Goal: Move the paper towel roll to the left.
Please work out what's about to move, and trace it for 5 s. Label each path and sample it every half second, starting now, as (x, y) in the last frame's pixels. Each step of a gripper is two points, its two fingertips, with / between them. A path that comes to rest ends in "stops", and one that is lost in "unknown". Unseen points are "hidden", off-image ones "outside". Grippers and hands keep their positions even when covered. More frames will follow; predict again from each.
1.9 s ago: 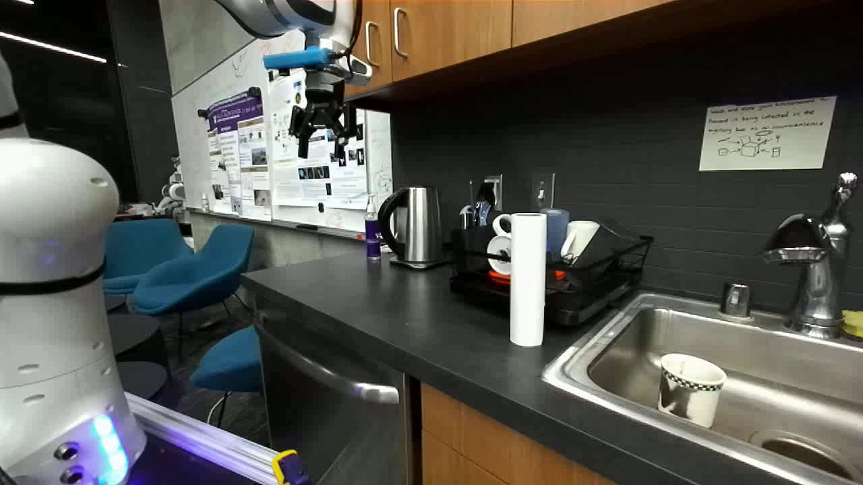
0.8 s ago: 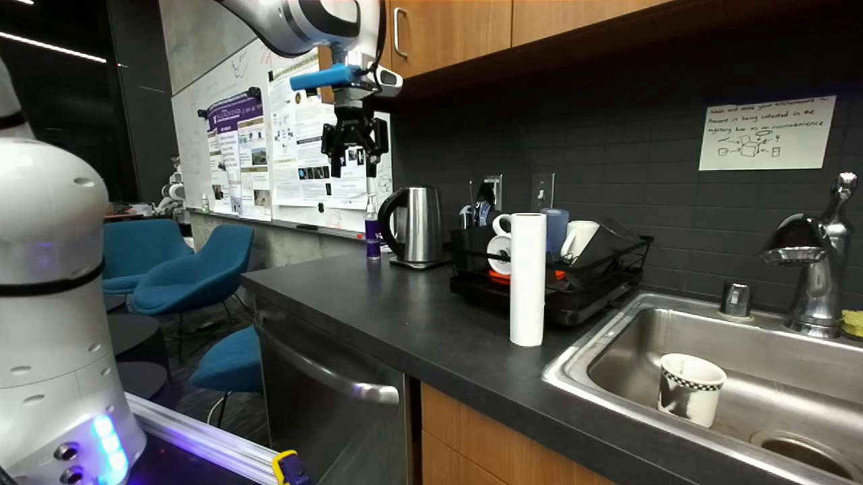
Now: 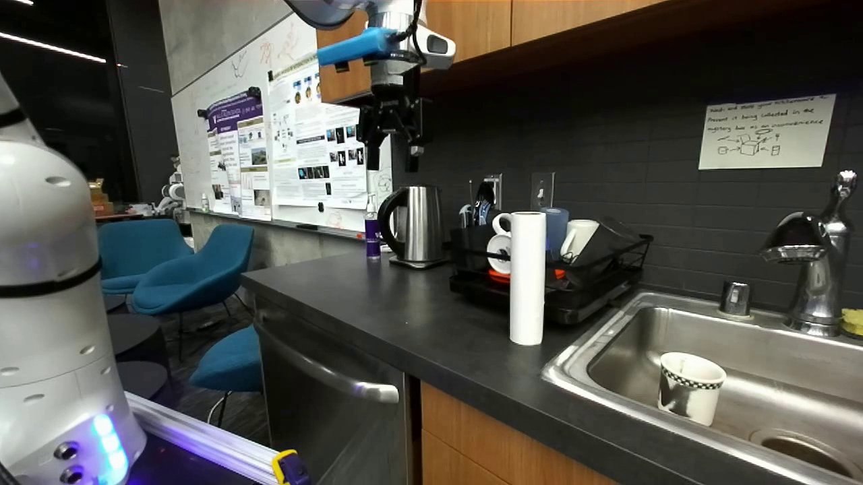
gripper: (410, 175)/(374, 173) (453, 160)/(411, 160) (495, 172)/(467, 173) (517, 183)/(516, 183) (534, 194)/(534, 194) (532, 200)/(531, 200) (527, 204)/(527, 203) (519, 210)/(519, 210) (519, 212)/(519, 212) (518, 212)/(517, 212) (506, 210)/(505, 210)

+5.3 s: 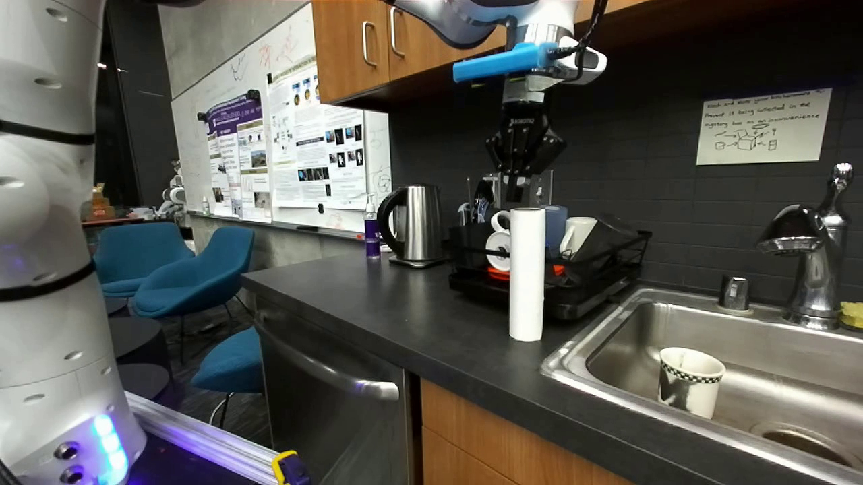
white paper towel roll: (526, 276) (526, 276) (526, 276) (526, 276) (527, 276) (527, 272) (527, 265) (519, 254) (485, 239) (439, 229) (393, 222)
gripper: (512, 203)/(511, 203) (515, 200)/(515, 200) (518, 209)/(517, 209) (527, 218)/(526, 218) (527, 223)/(526, 223) (533, 222)/(520, 220) (534, 214)/(521, 212) (527, 204)/(513, 202) (492, 188)/(479, 186) (436, 180)/(424, 179) (386, 180)/(376, 179)

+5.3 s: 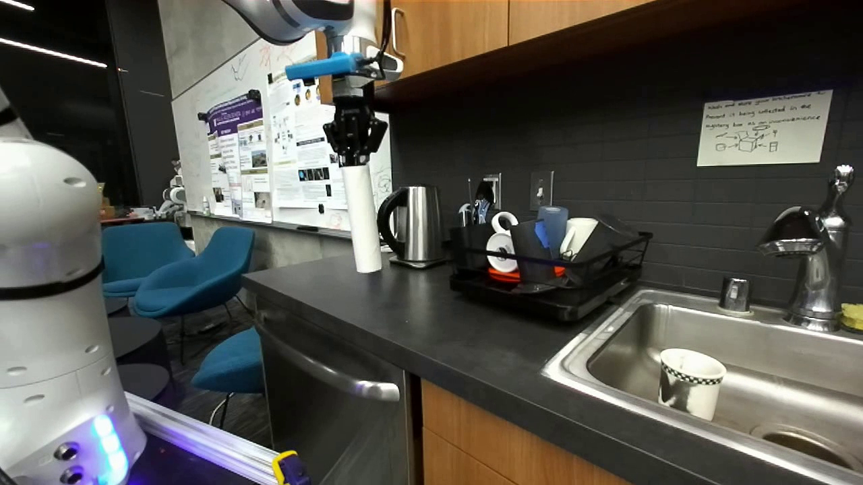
white paper towel roll: (361, 218) (340, 219) (335, 219) (338, 217) (333, 222) (329, 227) stops
gripper: (361, 179)/(351, 179) (334, 182)/(324, 183) (336, 186)/(327, 186) (338, 187)/(330, 187) (331, 194)/(324, 194) (326, 201)/(320, 200) stops

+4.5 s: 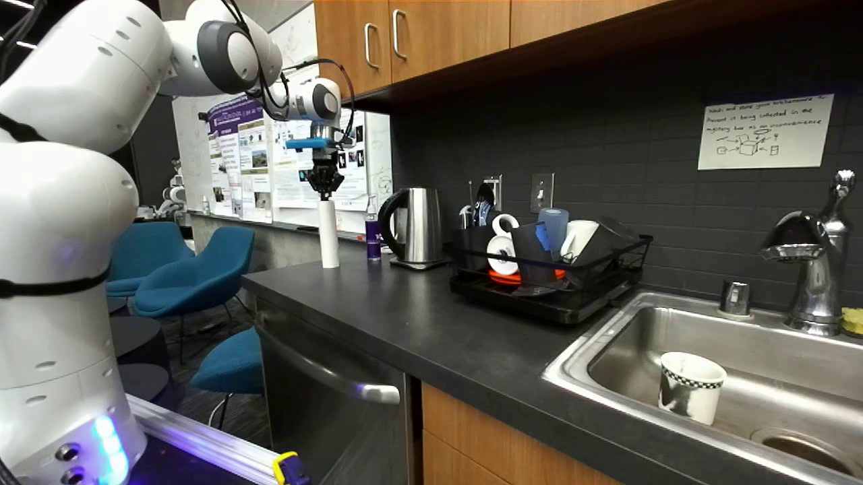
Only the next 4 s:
gripper: (323, 206)/(323, 206) (323, 205)/(323, 205) (323, 201)/(323, 201) (320, 195)/(320, 195) (317, 191)/(317, 191) (308, 184)/(308, 184) (288, 184)/(287, 184) (282, 190)/(266, 190) (271, 192)/(241, 191)

